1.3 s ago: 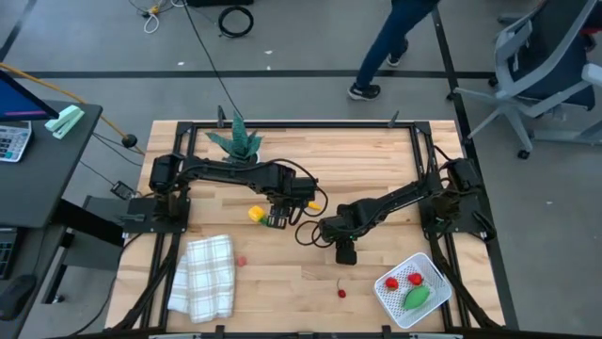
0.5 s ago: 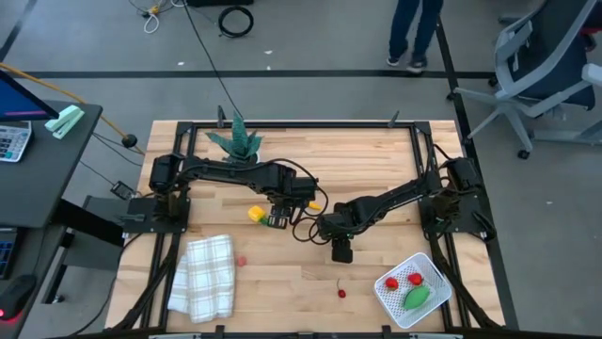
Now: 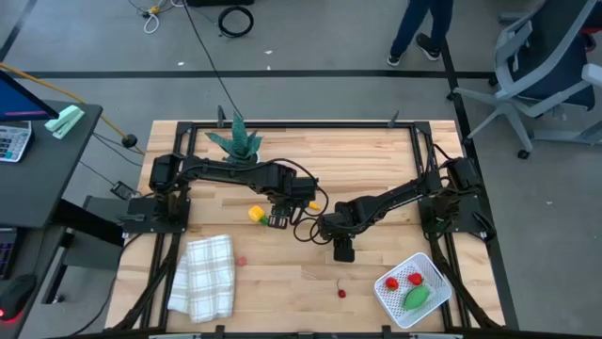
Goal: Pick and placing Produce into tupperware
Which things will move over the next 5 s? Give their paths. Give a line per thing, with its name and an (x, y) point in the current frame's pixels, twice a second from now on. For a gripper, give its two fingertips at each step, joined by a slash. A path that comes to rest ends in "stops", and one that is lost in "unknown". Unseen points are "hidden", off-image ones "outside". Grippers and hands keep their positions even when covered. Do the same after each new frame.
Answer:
white plastic basket: (412, 290) (412, 290) (412, 290) (412, 290) (412, 290) (412, 290) (412, 290) (412, 290) (412, 290) (410, 290) (394, 278)
red strawberry: (391, 283) (391, 283) (391, 283) (391, 283) (391, 283) (391, 283) hidden hidden hidden hidden (367, 263)
red strawberry: (415, 279) (415, 279) (415, 279) (415, 279) hidden hidden hidden hidden hidden (411, 279) (398, 272)
green toy gourd: (417, 298) (417, 298) (417, 298) (417, 298) hidden hidden hidden (417, 298) (416, 297) (412, 296) (395, 288)
robot's left gripper: (288, 199)/(286, 209) (289, 198)/(287, 209) (289, 199)/(287, 209) (289, 199)/(288, 209) (288, 210)/(290, 220) (283, 232)/(284, 243) (276, 251)/(277, 262) (278, 270)/(282, 281) (277, 278)/(282, 288) stops
robot's right gripper: (336, 244)/(337, 234) (338, 241)/(338, 233) (338, 236)/(338, 234) (349, 243)/(349, 242) (408, 285)/(409, 283) (407, 299)/(408, 296) (394, 297)/(402, 287) (388, 294)/(393, 285) (391, 291)/(393, 285) (386, 286)/(387, 280) (360, 271)/(360, 271)

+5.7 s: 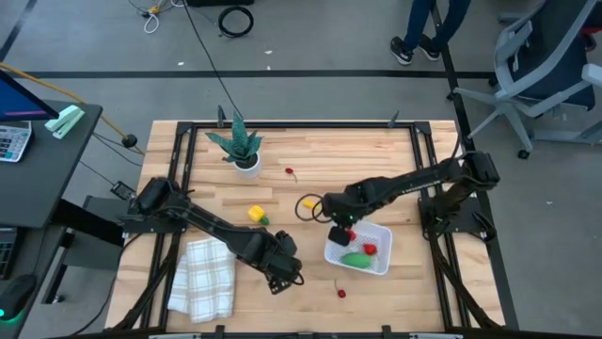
yellow toy pineapple: (259, 216) (259, 216) hidden hidden hidden hidden hidden hidden hidden hidden (357, 239)
robot's left gripper: (273, 259)/(278, 270) (269, 247)/(273, 258) (264, 215)/(263, 225) (261, 206)/(254, 216) (269, 213)/(265, 224) (257, 206)/(247, 219) (261, 210)/(251, 224) (255, 209)/(247, 222) (255, 210)/(249, 221) (283, 218)/(280, 228) (344, 230)/(343, 243)
robot's right gripper: (337, 223)/(337, 223) (331, 229)/(332, 227) (319, 208)/(322, 201) (343, 214)/(346, 205) (346, 219)/(348, 210) (346, 219)/(348, 210) (346, 219)/(348, 210) (345, 217)/(348, 209) (346, 217)/(348, 208) (345, 216)/(348, 208) (377, 177)/(383, 170)

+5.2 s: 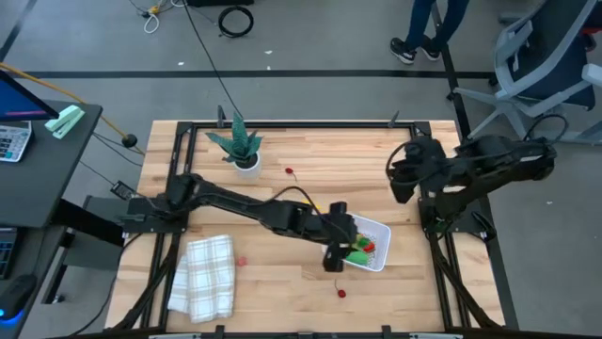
robot's left gripper: (358, 234)/(357, 248) (358, 229)/(359, 243) (353, 231)/(354, 249) (320, 189)/(317, 209) (293, 167)/(289, 183) (287, 160)/(285, 175) (292, 163)/(290, 177) (291, 162)/(289, 176) (290, 165)/(289, 178) (290, 172)/(290, 173) (313, 192)/(313, 192)

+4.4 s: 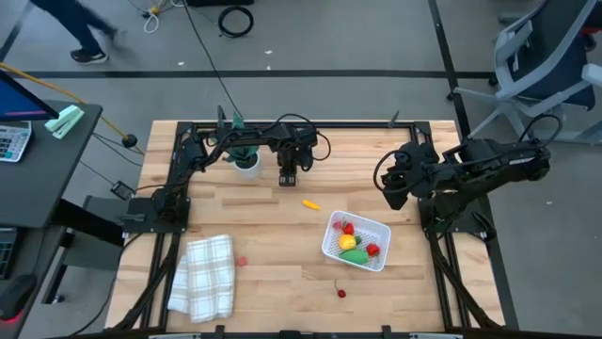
small yellow toy corn: (311, 204) hidden hidden hidden hidden hidden (311, 204) (311, 204) (311, 204) (325, 215) (342, 229)
robot's left gripper: (291, 170)/(290, 175) (303, 183)/(303, 183) (344, 238)/(344, 239) (354, 239)/(355, 244) (345, 229)/(346, 241) (312, 200)/(310, 212) (316, 184)/(315, 194) (311, 195)/(309, 206) (308, 201)/(306, 211) (310, 208)/(310, 209) (325, 223)/(325, 223)
robot's right gripper: (382, 177)/(388, 170) (382, 177)/(388, 170) (390, 171)/(397, 165) (390, 175)/(397, 169) (390, 181)/(397, 175) (391, 194)/(397, 187) (382, 222)/(388, 216) (380, 225)/(385, 219) (380, 225)/(385, 219) (380, 225)/(385, 219) (375, 228)/(380, 223)

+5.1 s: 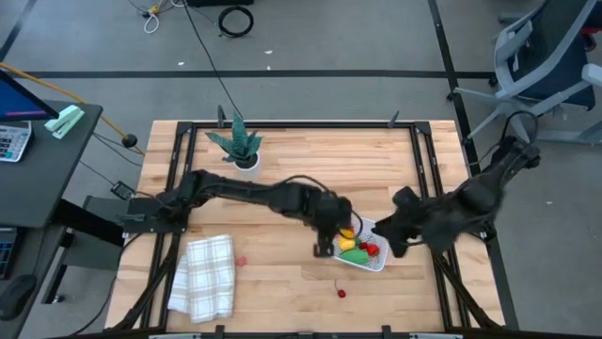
white plastic basket: (357, 242) (357, 242) (357, 242) (357, 242) (357, 242) (357, 242) (357, 242) (372, 241) stops
yellow toy pineapple: (349, 242) (349, 242) (349, 242) (349, 242) (349, 242) (349, 242) (349, 242) (363, 235) (361, 235) (358, 238) (355, 240)
small yellow toy corn: (345, 232) (355, 235) (364, 239) (367, 239) (368, 239) (368, 239) (368, 239) (387, 242) (384, 244) (380, 245) (377, 245)
pink raspberry: hidden hidden hidden hidden (338, 225) (338, 225) (338, 225) (363, 219) (359, 224) (355, 226) (351, 228)
red strawberry: (348, 228) hidden hidden hidden (348, 228) (348, 228) (348, 228) (371, 225) (372, 229) (368, 231) (365, 233)
red strawberry: (373, 250) (373, 250) (373, 250) (373, 250) (373, 250) hidden hidden (388, 254) (386, 255) stops
green toy gourd: (355, 256) (355, 256) (355, 256) (355, 256) (355, 256) (355, 256) hidden (371, 254) (369, 255) (367, 256) (364, 257)
robot's left gripper: (335, 231)/(335, 232) (358, 241)/(359, 242) (354, 238)/(357, 246) (340, 257)/(341, 265) (287, 279)/(287, 287) (256, 306)/(253, 314) (243, 318)/(241, 326) (238, 323)/(236, 331) (238, 322)/(237, 330) (240, 321)/(239, 328) (244, 318)/(242, 324)
robot's right gripper: (372, 230)/(376, 225) (385, 215)/(385, 209) (371, 247)/(371, 239) (376, 327)/(378, 320) (348, 315)/(351, 307) (332, 298)/(338, 286) (332, 289)/(339, 278) (337, 282)/(344, 272) (337, 286)/(344, 276) (335, 291)/(342, 279) (348, 325)/(359, 315)

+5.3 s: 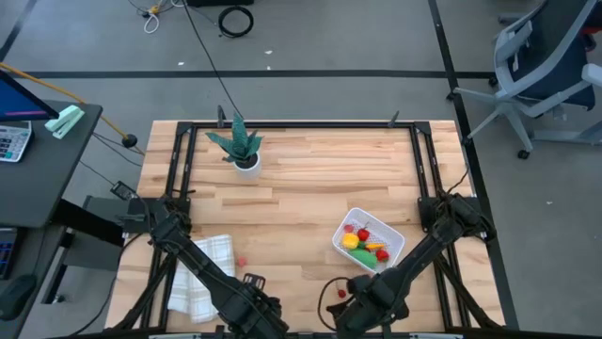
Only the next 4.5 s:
robot's left gripper: (245, 317)/(243, 323) (245, 316)/(243, 322) (249, 312)/(246, 318) (252, 309)/(250, 315) (255, 306)/(252, 312) (255, 307)/(252, 312) (255, 306)/(254, 311) (253, 306)/(254, 313) (247, 311)/(251, 317) (248, 308)/(253, 316)
robot's right gripper: (360, 325)/(374, 322) (343, 304)/(356, 303) (337, 295)/(349, 293) (340, 298)/(350, 295) (338, 295)/(346, 293) (342, 294)/(348, 293) (327, 303)/(327, 302) (372, 237)/(373, 237) (383, 237)/(385, 234) (379, 236)/(385, 228)

